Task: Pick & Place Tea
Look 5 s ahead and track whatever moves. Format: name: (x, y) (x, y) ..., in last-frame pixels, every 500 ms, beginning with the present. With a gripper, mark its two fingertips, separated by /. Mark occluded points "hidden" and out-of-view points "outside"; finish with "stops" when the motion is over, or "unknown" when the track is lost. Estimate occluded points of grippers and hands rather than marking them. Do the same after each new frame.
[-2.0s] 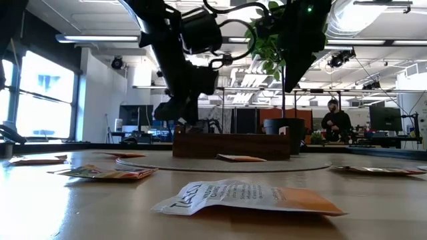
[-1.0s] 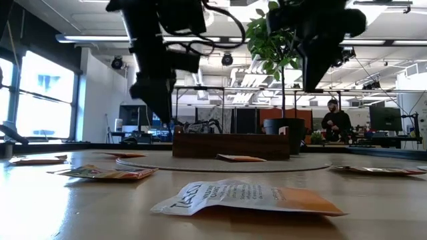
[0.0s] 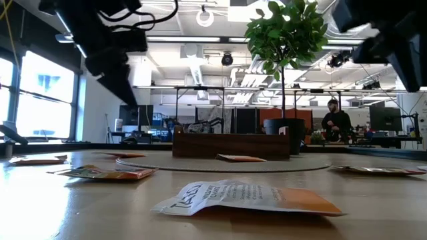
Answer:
robot's left gripper: (136, 105)/(135, 106) (143, 101)/(143, 101) (152, 95)/(154, 94) (156, 92)/(158, 91) (156, 93)/(157, 91) (192, 64)/(192, 53) (201, 82)/(199, 71) (202, 83)/(200, 73) (200, 86)/(200, 77) (195, 80)/(194, 71) (153, 59)/(153, 54)
robot's right gripper: outside/(417, 91) (420, 97)/(411, 106) outside outside outside outside outside outside outside (392, 123)/(391, 123) (236, 71)/(236, 71)

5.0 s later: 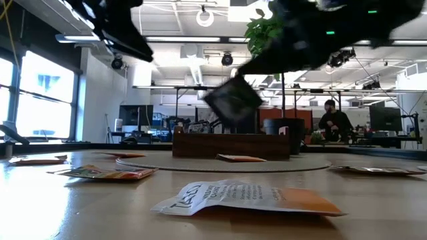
dark green tea packet: (234, 101) (211, 116) (202, 119) (200, 127) (199, 131) stops
robot's left gripper: (153, 59)/(153, 54) (137, 60)/(137, 56) (135, 63)/(134, 60) (136, 62)/(135, 59) (135, 62)/(135, 59) (135, 62)/(135, 59) (132, 65)/(131, 61) stops
robot's right gripper: (236, 71)/(236, 71) (194, 85)/(194, 85) (197, 99)/(197, 99) (200, 109)/(200, 109) (191, 112)/(191, 110) (197, 82)/(197, 80) (231, 74)/(228, 76) (254, 67)/(251, 74) (260, 76)/(258, 83) (335, 128)/(325, 133) (368, 166)/(356, 166)

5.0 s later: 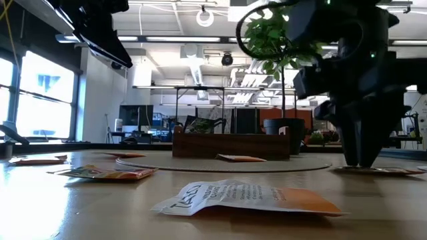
red and yellow tea packet: (378, 171) (377, 167) (304, 134) (244, 108) (239, 111) (230, 119) (227, 129) (225, 135) (228, 138) stops
robot's right gripper: (368, 166)/(356, 166) (366, 177)/(363, 177) (277, 125)/(277, 125) (240, 101)/(240, 101) (243, 108)/(243, 108) (234, 116)/(234, 116) (229, 122)/(229, 122) (231, 130)/(236, 131) (226, 104)/(234, 105) (224, 92)/(231, 93) (221, 92)/(228, 94)

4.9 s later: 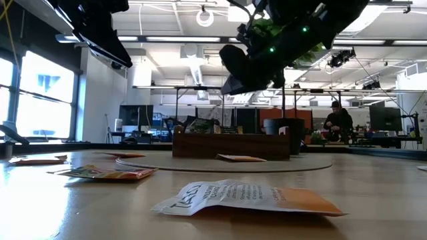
robot's left gripper: (132, 65)/(130, 60) (132, 65)/(130, 60) (132, 65)/(130, 60) (132, 65)/(130, 60) (132, 65)/(130, 60) (132, 65)/(130, 60) (132, 65)/(130, 60) (139, 58)/(139, 53) (97, 97)/(97, 90) (37, 150)/(39, 151) (41, 151)/(42, 151)
robot's right gripper: (222, 92)/(229, 93) (211, 86)/(217, 88) (204, 79)/(207, 84) (203, 77)/(206, 82) (203, 75)/(206, 80) (205, 71)/(207, 77) (204, 69)/(206, 76) (190, 78)/(192, 86) (225, 90)/(225, 95) (229, 97)/(228, 101) (227, 94)/(227, 99)

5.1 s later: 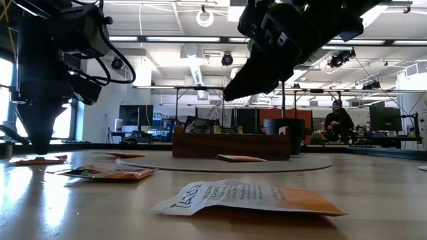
orange-red tea packet: (39, 160) (40, 159) (111, 135) (203, 120) (229, 128) (227, 134) hidden hidden hidden hidden hidden
robot's left gripper: (40, 151)/(42, 151) (29, 165)/(28, 166) (123, 113)/(123, 113) (210, 100)/(210, 100) (229, 122)/(229, 122) (220, 125)/(220, 125) (222, 124)/(221, 133) (186, 96)/(185, 96) (142, 79)/(142, 76) (127, 93)/(125, 87) (127, 93)/(125, 88)
robot's right gripper: (226, 92)/(225, 97) (223, 89)/(222, 94) (255, 113)/(252, 114) (340, 116)/(339, 116) (358, 113)/(356, 110) (354, 112)/(352, 110) (337, 110)/(335, 108) (314, 103)/(313, 102) (285, 88)/(285, 90) (171, 60)/(169, 72) (83, 135)/(88, 142)

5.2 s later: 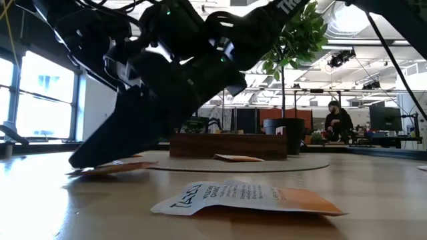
colourful yellow and red tea packet: (111, 169) (105, 171) (107, 170) (120, 172) (138, 160) (156, 147) (176, 137) (197, 131) (218, 125) (226, 132) (228, 141)
robot's left gripper: (126, 93)/(124, 88) (126, 93)/(124, 88) (124, 95)/(121, 90) (122, 96)/(120, 91) (122, 96)/(120, 91) (122, 96)/(119, 92) (119, 98)/(116, 95) (119, 98)/(117, 97) (122, 97)/(120, 96) (126, 94)/(126, 91) (123, 96)/(124, 91)
robot's right gripper: (77, 160)/(83, 164) (109, 195)/(110, 193) (112, 175)/(112, 175) (127, 164)/(128, 162) (129, 177)/(130, 173) (130, 170)/(130, 170) (211, 84)/(211, 84) (228, 104)/(228, 104) (227, 91)/(227, 91) (234, 120)/(234, 119) (228, 115)/(231, 112)

